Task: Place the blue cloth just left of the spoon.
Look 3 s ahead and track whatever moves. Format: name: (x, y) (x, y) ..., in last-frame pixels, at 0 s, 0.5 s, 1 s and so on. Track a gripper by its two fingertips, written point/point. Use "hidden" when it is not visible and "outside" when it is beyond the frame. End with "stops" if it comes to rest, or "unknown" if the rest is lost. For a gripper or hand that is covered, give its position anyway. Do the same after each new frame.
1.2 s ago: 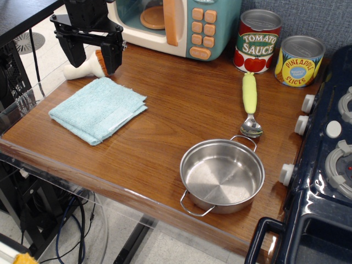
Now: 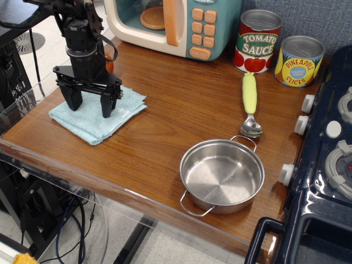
light blue folded cloth: (98, 111) (126, 101) (153, 91) (181, 84) (201, 86) (205, 90) (207, 90)
white toy mushroom with brown cap: (90, 65) (93, 66) (96, 66) stops
black robot gripper: (74, 109)/(107, 117) (103, 99)/(134, 107) (132, 88)/(161, 97) (161, 79)/(188, 89) (181, 81)/(208, 91) (183, 79)/(213, 89) (180, 62)/(213, 70)

